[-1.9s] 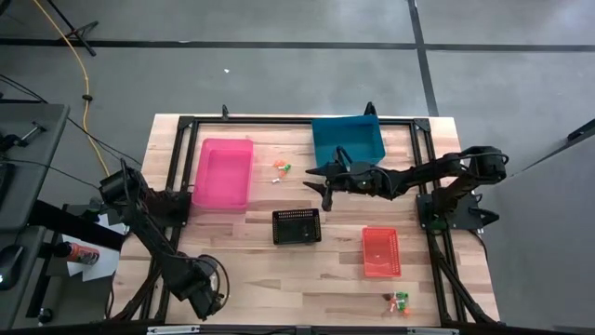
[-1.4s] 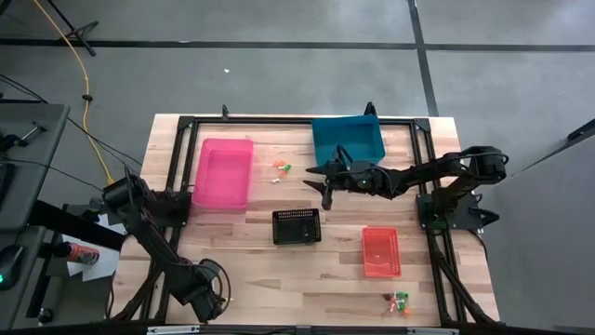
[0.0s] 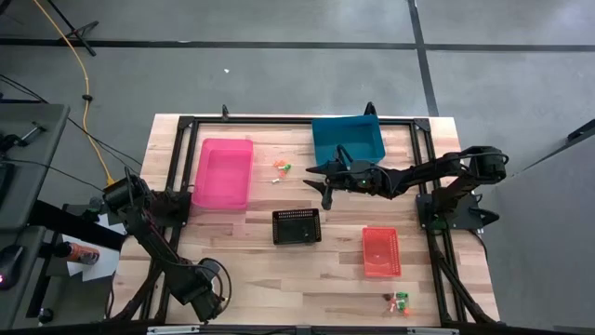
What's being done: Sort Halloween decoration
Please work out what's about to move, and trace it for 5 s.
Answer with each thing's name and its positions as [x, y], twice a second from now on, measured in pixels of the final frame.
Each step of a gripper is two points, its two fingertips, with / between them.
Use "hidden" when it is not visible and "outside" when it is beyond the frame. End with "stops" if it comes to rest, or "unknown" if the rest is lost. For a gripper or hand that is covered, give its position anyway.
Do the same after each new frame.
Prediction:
robot's left gripper: [191, 288]/[198, 295] [192, 288]/[199, 295] [193, 291]/[196, 294] [193, 291]/[196, 294] [192, 292]/[194, 295] [198, 280]/[200, 283] [246, 222]/[248, 226] [282, 209]/[283, 213] [291, 209]/[291, 213] [288, 208]/[288, 212] [289, 219]/[288, 224]
robot's right gripper: [303, 180]/[306, 170] [303, 180]/[306, 171] [304, 181]/[306, 171] [304, 181]/[306, 171] [304, 181]/[306, 171] [304, 181]/[306, 171] [304, 182]/[307, 173] [304, 192]/[306, 182] [303, 210]/[302, 199] [302, 215]/[302, 203] [302, 216]/[302, 204]

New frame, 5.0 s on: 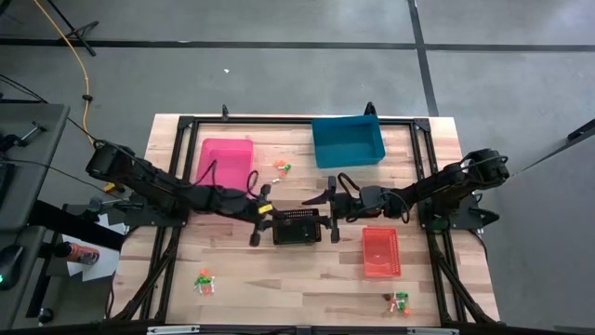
small black spider toy: [297, 218] [300, 230] stops
robot's left gripper: [289, 219]/[288, 224] [296, 225]/[295, 232] [288, 220]/[286, 232] [273, 210]/[271, 224] [275, 203]/[274, 218] [276, 193]/[276, 208] stops
robot's right gripper: [302, 216]/[302, 204] [302, 215]/[302, 203] [308, 217]/[307, 205] [341, 212]/[340, 201] [361, 313]/[363, 307] [378, 318]/[387, 311] [385, 308]/[394, 302] [387, 302]/[395, 295] stops

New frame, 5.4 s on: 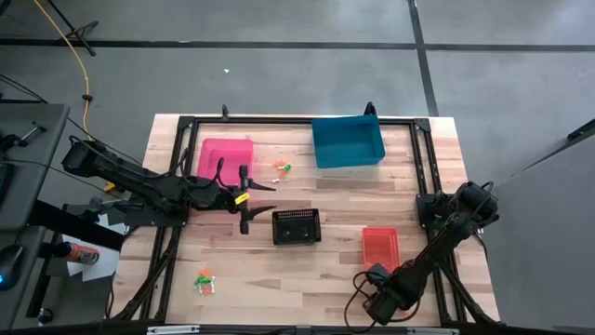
small dark Halloween toy: hidden hidden hidden hidden hidden hidden [303, 228] [308, 211] [301, 210] [295, 217] [289, 225]
robot's left gripper: [276, 191]/[276, 206] [276, 191]/[276, 206] [276, 191]/[276, 206] [276, 191]/[276, 206] [276, 191]/[277, 206] [276, 191]/[277, 206] [275, 198]/[275, 213] [256, 203]/[256, 219] [262, 210]/[261, 225] [264, 203]/[261, 217] [264, 198]/[263, 212]
robot's right gripper: [382, 303]/[391, 295] [379, 306]/[388, 298] [379, 305]/[388, 298] [382, 302]/[386, 299] [382, 302]/[385, 299] [349, 288]/[351, 284] [304, 234]/[305, 229] [309, 208]/[309, 203] [297, 213]/[297, 208] [296, 218]/[296, 212] [300, 221]/[299, 216]

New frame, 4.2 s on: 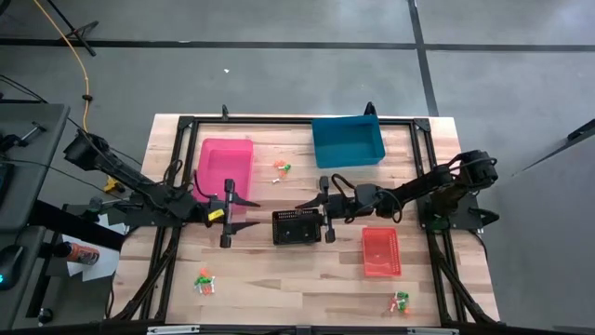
small dark Halloween toy: [298, 212] [293, 220] [287, 228] [282, 234] stops
robot's left gripper: [261, 206]/[260, 221] [265, 202]/[263, 216] [264, 197]/[263, 211] [264, 197]/[263, 212] [265, 198]/[264, 212] [265, 199]/[264, 213] [265, 206]/[262, 220] [265, 202]/[263, 216] [267, 178]/[272, 190] [275, 162]/[279, 171] [274, 170]/[276, 179]
robot's right gripper: [296, 214]/[296, 209] [297, 219]/[296, 214] [301, 220]/[300, 216] [292, 231]/[292, 227] [288, 233]/[288, 223] [287, 223]/[287, 211] [303, 206]/[306, 194] [322, 201]/[325, 188] stops

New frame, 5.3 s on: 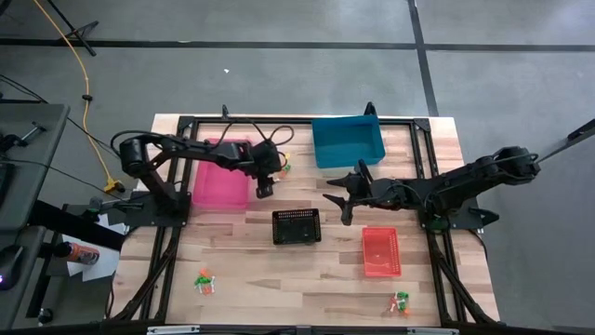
robot's left gripper: [272, 174]/[274, 183] [275, 175]/[276, 183] [277, 180]/[278, 188] [272, 181]/[272, 186] [273, 180]/[273, 186] [273, 182]/[274, 188] [274, 187]/[274, 189] [272, 187]/[272, 187] [272, 182]/[272, 182] [298, 156]/[298, 156] [326, 141]/[326, 141]

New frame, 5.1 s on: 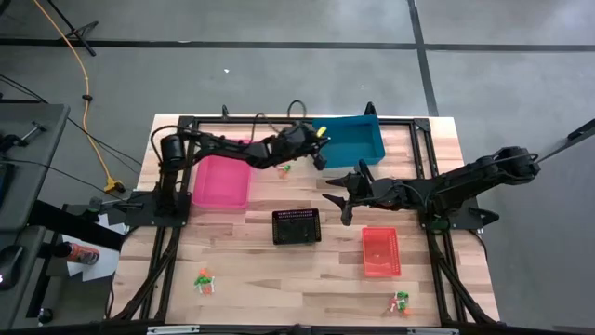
robot's left gripper: [328, 139]/[328, 139] [327, 136]/[327, 136] [325, 133]/[329, 139] [300, 141]/[305, 151] [274, 189]/[274, 201] [267, 190]/[267, 203] [267, 190]/[267, 202] [267, 186]/[268, 199] [267, 185]/[268, 198] [268, 182]/[269, 195] [268, 173]/[270, 186]
robot's right gripper: [322, 194]/[326, 182] [323, 194]/[326, 183] [323, 194]/[326, 183] [323, 194]/[326, 183] [323, 195]/[326, 183] [323, 195]/[326, 183] [323, 216]/[323, 205] [350, 292]/[353, 283] [385, 326]/[395, 318] [382, 317]/[395, 313] [384, 313]/[397, 310]

